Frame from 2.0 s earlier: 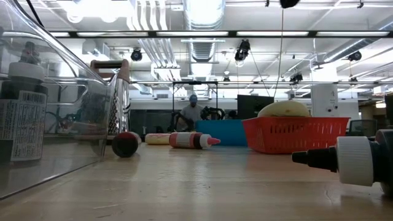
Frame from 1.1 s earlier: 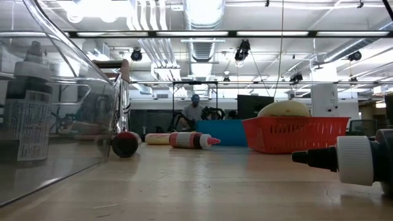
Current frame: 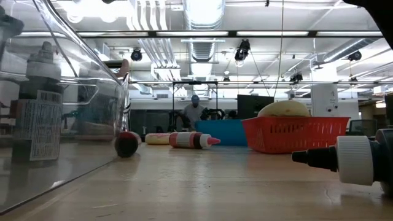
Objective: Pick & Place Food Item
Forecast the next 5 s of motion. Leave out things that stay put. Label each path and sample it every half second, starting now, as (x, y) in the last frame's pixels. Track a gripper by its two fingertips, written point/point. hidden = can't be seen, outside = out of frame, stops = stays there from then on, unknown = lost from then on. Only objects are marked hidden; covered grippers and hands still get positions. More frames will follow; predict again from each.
squeeze bottle with blue label: (3, 15) (10, 32) (15, 39) (20, 42) (22, 41) (30, 47) (58, 76) (49, 100) (51, 102) stops
robot's left gripper: (16, 23)/outside (52, 20)/(28, 4) (62, 25)/(40, 11) (68, 26)/(48, 13) (71, 26)/(51, 12) outside outside outside outside outside outside
robot's right gripper: outside outside outside outside outside outside (57, 25)/(62, 37) (46, 46)/(51, 57) (40, 34)/(58, 67) outside/(82, 10) outside/(221, 38)

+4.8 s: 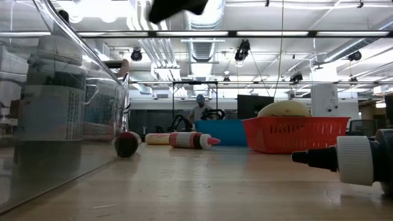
black squeeze bottle with white cap: (375, 162) (375, 162) (376, 163) (384, 168) (379, 164) (361, 152) (311, 110) (215, 35) (144, 3) (130, 10) (134, 15)
robot's right gripper: outside/(156, 18) (356, 32)/(303, 71) outside outside outside outside (293, 133)/(291, 133) (193, 28)/(197, 33) outside outside outside/(123, 3)

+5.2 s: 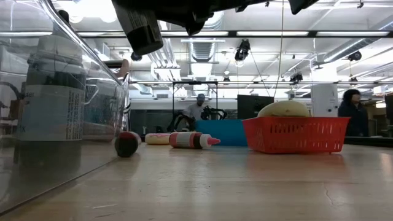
black squeeze bottle with white cap: (135, 17) (135, 16) (134, 15) (134, 16) (134, 16) (131, 14) (108, 13) (63, 21) (11, 34) (1, 80) (0, 101)
robot's left gripper: outside outside outside outside outside outside outside outside (33, 12)/(16, 2) (16, 48)/outside (9, 72)/outside
robot's right gripper: outside/(124, 5) outside/(123, 3) outside/(123, 3) outside/(123, 2) outside outside/(130, 6) outside/(168, 14) (220, 7)/(222, 22) (224, 9)/(226, 24) stops

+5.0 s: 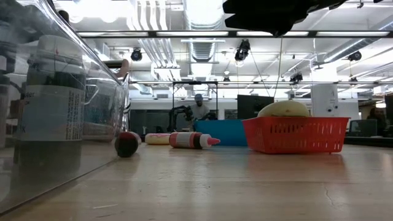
robot's left gripper: (9, 72)/outside (11, 85)/outside (30, 80)/outside (27, 77)/outside (79, 19)/(51, 3) (134, 36)/(126, 34) (171, 54)/(167, 50) (173, 79)/(172, 75) (169, 94)/(167, 92) (162, 101)/(160, 98) (155, 111)/(154, 107)
robot's right gripper: (224, 10)/(226, 24) (224, 10)/(226, 24) (224, 10)/(226, 24) (224, 10)/(226, 24) (224, 10)/(226, 24) (224, 11)/(226, 24) (231, 27)/(231, 36) (228, 20)/(224, 30) (211, 51)/(208, 57) (208, 68)/(207, 72) (210, 73)/(210, 77)

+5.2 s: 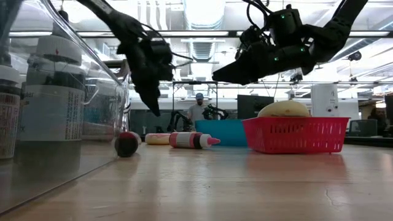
squeeze bottle with blue label: (53, 103) (54, 103) (55, 103) (56, 104) (60, 105) (63, 105) stops
black squeeze bottle with white cap: (2, 107) (3, 107) (4, 107) (5, 108) (8, 109) (10, 110) stops
toy donut: (159, 139) (159, 139) (159, 139) (159, 139) (159, 139) (159, 139) (159, 139) (160, 138) (161, 138) (165, 127) (168, 111)
robot's left gripper: (158, 115)/(156, 112) (168, 115)/(170, 112) (180, 107)/(186, 102) (189, 116)/(196, 108) (174, 137)/(179, 136) (167, 129)/(171, 131) (158, 134)/(162, 137) (160, 138)/(163, 140) (163, 138)/(163, 138) (167, 127)/(167, 127) (169, 113)/(169, 113)
robot's right gripper: (212, 75)/(211, 79) (220, 71)/(218, 74) (222, 71)/(220, 74) (222, 70)/(220, 73) (222, 74)/(221, 76) stops

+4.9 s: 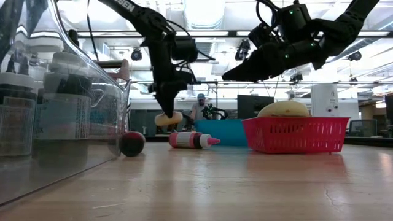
toy donut: (168, 118) (166, 83) (163, 47) (165, 19) (184, 24) (203, 29) (208, 25) (211, 21) (214, 23) (216, 24) (217, 28)
robot's left gripper: (169, 116)/(169, 116) (171, 90)/(171, 90) (169, 48)/(169, 48) (150, 12)/(150, 12) (175, 25)/(175, 25) (191, 26)/(191, 26) (197, 22)/(197, 22) (198, 19)/(198, 19) (203, 21)/(203, 21) (205, 22)/(205, 22) (206, 24)/(206, 24)
robot's right gripper: (223, 76)/(221, 78) (223, 75)/(221, 78) (219, 41)/(216, 47) (231, 14)/(220, 23) (231, 13)/(220, 23) (226, 25)/(218, 33) (226, 28)/(217, 36) (226, 27)/(217, 36) (226, 25)/(218, 33) (225, 19)/(217, 27) (206, 33)/(202, 37)

